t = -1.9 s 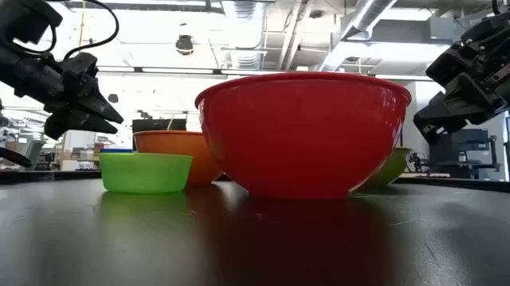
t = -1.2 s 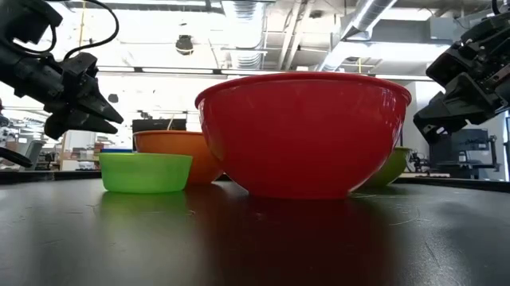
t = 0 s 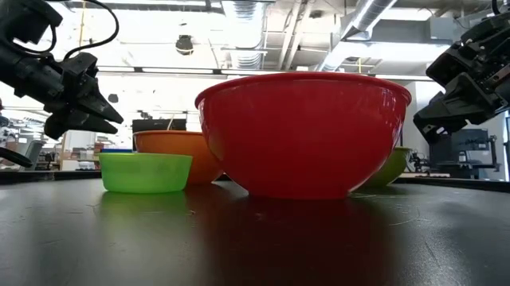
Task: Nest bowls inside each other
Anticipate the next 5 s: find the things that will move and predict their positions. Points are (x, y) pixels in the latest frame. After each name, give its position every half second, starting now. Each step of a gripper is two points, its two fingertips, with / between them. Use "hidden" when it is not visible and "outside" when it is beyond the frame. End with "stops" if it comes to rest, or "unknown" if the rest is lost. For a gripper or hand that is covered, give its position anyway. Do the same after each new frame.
orange bowl: (184, 157) (184, 157) (184, 157) (184, 157) (184, 157) (184, 157) (184, 157) (184, 157) (184, 157) (185, 157) (223, 124)
robot's left gripper: (115, 128)/(120, 119) (121, 120)/(126, 107) (131, 83)/(133, 67) (149, 95)/(156, 89) (154, 103)/(162, 99) (133, 107)/(142, 104) (123, 99)/(132, 96) (120, 95)/(130, 92) (121, 95)/(130, 93) (116, 97)/(125, 95) (121, 98)/(130, 95)
robot's right gripper: (418, 120)/(416, 122) (418, 120)/(416, 122) (401, 68)/(399, 72) (372, 23)/(371, 26) (304, 46)/(312, 59) (243, 100)/(259, 109) (223, 112)/(239, 120) (230, 119)/(248, 127) (228, 142)/(247, 148) (228, 150)/(238, 153) (253, 119)/(254, 120)

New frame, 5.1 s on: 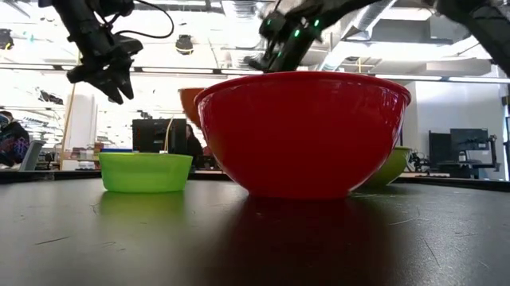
orange bowl: (232, 116) (275, 21) (283, 54) (291, 87) hidden hidden hidden hidden hidden hidden hidden
olive green bowl: (373, 167) (373, 167) (373, 167) (373, 167) (373, 167) (373, 167) (373, 167) (373, 167) (373, 167) (372, 163) (350, 133)
robot's left gripper: (125, 101)/(134, 97) (135, 111)/(144, 105) (141, 106)/(149, 100) stops
robot's right gripper: (259, 106)/(260, 106) (301, 36)/(302, 37) (320, 76)/(321, 77) (329, 111)/(330, 112) (330, 132)/(331, 133) (326, 129)/(335, 134) (326, 85)/(342, 96) (374, 120)/(392, 121) (392, 150)/(409, 150) (399, 162)/(406, 162) (376, 114)/(377, 114)

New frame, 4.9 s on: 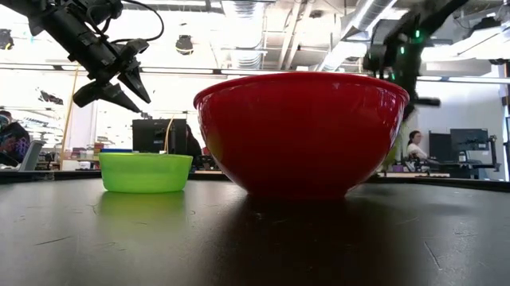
olive green bowl: (361, 149) (313, 80) (304, 63) hidden hidden hidden hidden hidden hidden hidden hidden
robot's left gripper: (141, 107)/(150, 99) (141, 107)/(149, 100) (141, 106)/(149, 100) (142, 107)/(149, 100) (142, 107)/(149, 100) (142, 107)/(149, 100) (143, 81)/(142, 65) (101, 61)/(96, 41) outside outside outside
robot's right gripper: (389, 132)/(390, 132) (333, 66)/(334, 67) (338, 76)/(340, 77) (332, 111)/(334, 112) (327, 114)/(336, 118) (326, 91)/(347, 101) (268, 6)/(283, 31) outside outside outside outside

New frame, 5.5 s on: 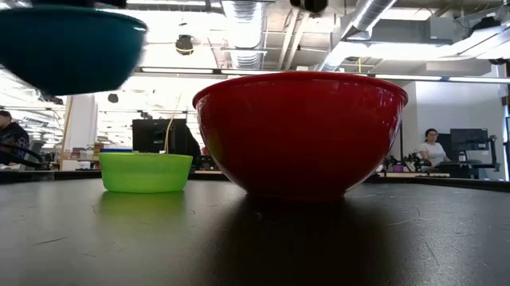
teal bowl: (67, 49) (168, 66) (189, 73) (220, 86) (253, 77) (287, 68) hidden hidden hidden hidden hidden
robot's left gripper: (90, 67)/(89, 66) (156, 71)/(157, 71) (173, 70)/(173, 70) (195, 78)/(197, 76) (181, 28)/(186, 17) (140, 42)/(146, 32) (153, 51)/(157, 37) (152, 50)/(157, 36) (147, 59)/(150, 46) (139, 90)/(144, 79) (151, 85)/(155, 73)
robot's right gripper: outside (217, 22)/(229, 41) (226, 45)/(238, 60) (251, 80)/(252, 81) (295, 58)/(295, 58) (319, 77)/(320, 78) (324, 125)/(325, 126) (321, 123)/(333, 129) (318, 102)/(336, 112) (404, 45)/(421, 56) outside

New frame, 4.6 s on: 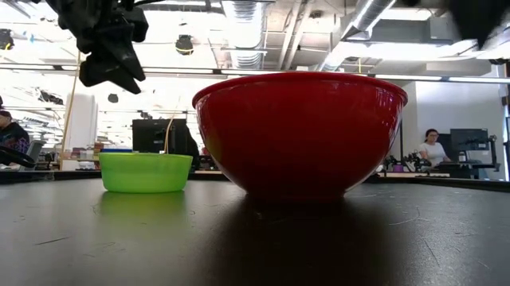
grey patterned bowl: hidden hidden hidden hidden hidden (347, 10) (280, 78) hidden hidden hidden hidden
robot's left gripper: (142, 91)/(146, 80) (151, 85)/(155, 73) (150, 84)/(155, 72) (150, 84)/(155, 72) (150, 84)/(154, 71) (150, 84)/(154, 71) (146, 84)/(149, 71) (145, 83)/(148, 70) (145, 83)/(148, 70) (146, 84)/(149, 71) (126, 150)/(131, 142)
robot's right gripper: (463, 40)/(481, 50) outside outside outside outside (380, 16)/(380, 17) (305, 93)/(305, 94) (308, 125)/(308, 126) (315, 142)/(317, 142) (316, 120)/(333, 125) (305, 29)/(323, 45)

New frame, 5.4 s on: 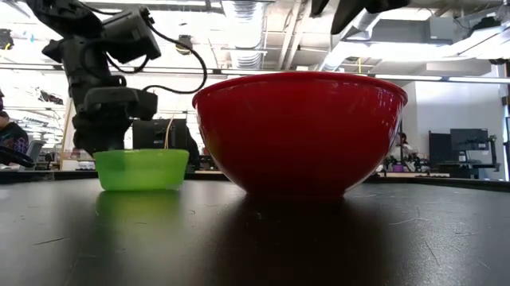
translucent lime green bowl: (141, 170) (159, 99) (176, 48) (216, 44) (233, 37) (243, 33) hidden hidden hidden hidden hidden
robot's left gripper: (122, 179)/(126, 175) (137, 145)/(137, 145) (174, 72)/(174, 72) (216, 66)/(216, 66) (226, 53)/(226, 53) (225, 35)/(229, 28) (175, 1)/outside (160, 14)/outside (156, 16)/outside (156, 14)/outside (155, 12)/outside
robot's right gripper: (316, 13)/(335, 32) (306, 4)/(328, 24) (237, 5)/(254, 23) (246, 26)/(263, 41) (264, 41)/(267, 44) (293, 59)/(293, 59) (315, 73)/(315, 73) (311, 108)/(311, 108) (313, 127)/(314, 127) (305, 124)/(318, 129) (301, 72)/(315, 83)

